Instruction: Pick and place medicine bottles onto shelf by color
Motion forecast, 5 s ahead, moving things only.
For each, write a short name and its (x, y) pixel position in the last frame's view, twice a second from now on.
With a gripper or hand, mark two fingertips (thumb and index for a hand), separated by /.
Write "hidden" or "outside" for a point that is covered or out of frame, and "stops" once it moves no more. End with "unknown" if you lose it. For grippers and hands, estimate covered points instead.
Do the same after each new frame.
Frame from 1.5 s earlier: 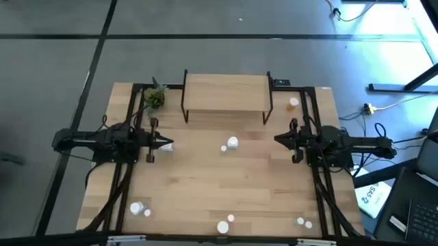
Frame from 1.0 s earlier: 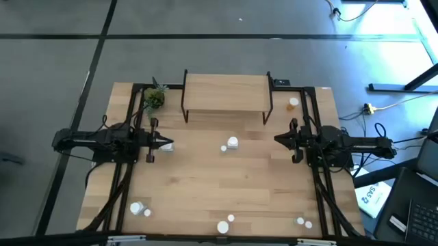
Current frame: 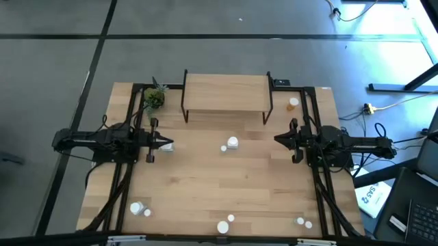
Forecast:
robot's left gripper: (174, 143)/(174, 143) (174, 143)/(174, 143) (174, 142)/(174, 142) (172, 139)/(172, 139) (167, 136)/(167, 136) (171, 136)/(171, 136) (168, 136)/(168, 136) (166, 145)/(166, 145) stops
robot's right gripper: (274, 139)/(274, 137) (274, 139)/(274, 137) (274, 139)/(274, 137) (280, 137)/(280, 135) (280, 137)/(280, 134) (282, 128)/(283, 126) (277, 128)/(277, 126) (267, 128)/(268, 126) (264, 129)/(264, 127) (264, 136)/(264, 134) (264, 136)/(264, 134)

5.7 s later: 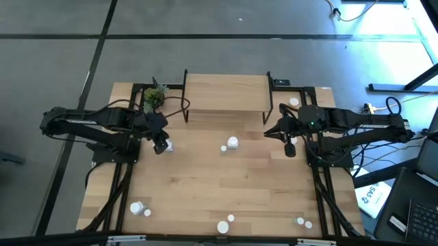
robot's left gripper: (168, 136)/(169, 138) (166, 136)/(168, 148) (164, 138)/(166, 151) (164, 137)/(167, 150) (164, 138)/(167, 150) (163, 138)/(167, 150) (164, 139)/(167, 148) (164, 140)/(167, 147) (177, 137)/(180, 143) (184, 119)/(188, 126) (188, 93)/(191, 101)

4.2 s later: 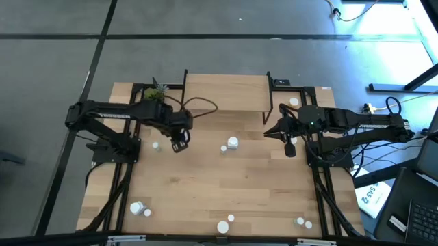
robot's left gripper: (179, 131)/(183, 138) (186, 109)/(189, 116) (193, 80)/(196, 88) (193, 71)/(195, 78) (193, 73)/(195, 80) (193, 74)/(195, 81) (194, 76)/(196, 82) (193, 77)/(194, 84) stops
robot's right gripper: (264, 136)/(264, 134) (264, 136)/(264, 134) (261, 130)/(261, 128) (263, 112)/(264, 110) (264, 112)/(264, 110) (264, 111)/(264, 110) (265, 108)/(266, 106) stops

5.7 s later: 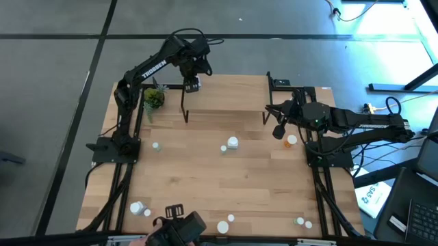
hand on the left: (163, 237)/(159, 221) (164, 236)/(160, 219) (164, 223)/(159, 217) (165, 226)/(159, 220) (165, 234)/(159, 228) outside outside (164, 245)/(160, 241) (165, 245)/(161, 241) outside outside
robot's left gripper: (193, 78)/(194, 85) (193, 77)/(194, 85) (194, 74)/(195, 84) (194, 73)/(195, 83) (198, 75)/(198, 85) (196, 92)/(197, 98) (193, 91)/(193, 93) (192, 89)/(192, 89) (192, 87)/(192, 87) (196, 92)/(196, 92) (192, 112)/(192, 112)

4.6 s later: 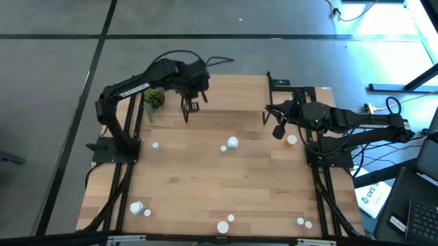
robot's left gripper: (196, 95)/(196, 95) (189, 116)/(189, 116) (175, 139)/(175, 139) (171, 148)/(171, 148) stops
robot's right gripper: (265, 108)/(266, 106) (265, 108)/(266, 106) (265, 108)/(266, 106) (265, 108)/(266, 106) (268, 129)/(268, 128) (280, 142)/(280, 142) (282, 157)/(283, 151) (280, 162)/(280, 153) (258, 165)/(255, 156) (239, 162)/(236, 153) (226, 155)/(224, 147)

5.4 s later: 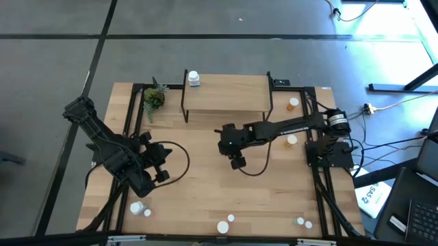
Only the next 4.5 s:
robot's left gripper: (172, 151)/(172, 151) (172, 151)/(172, 151) (172, 151)/(172, 151) (172, 151)/(172, 151) (172, 151)/(172, 151) (172, 151)/(172, 151) (175, 153)/(175, 154) (182, 156)/(182, 156) stops
robot's right gripper: (224, 154)/(222, 146) (224, 152)/(222, 144) (224, 154)/(222, 146) (224, 156)/(222, 148) (230, 156)/(229, 148) (242, 165)/(242, 156) (250, 159)/(253, 151) (251, 166)/(256, 159) (245, 160)/(253, 158) (240, 157)/(248, 157)

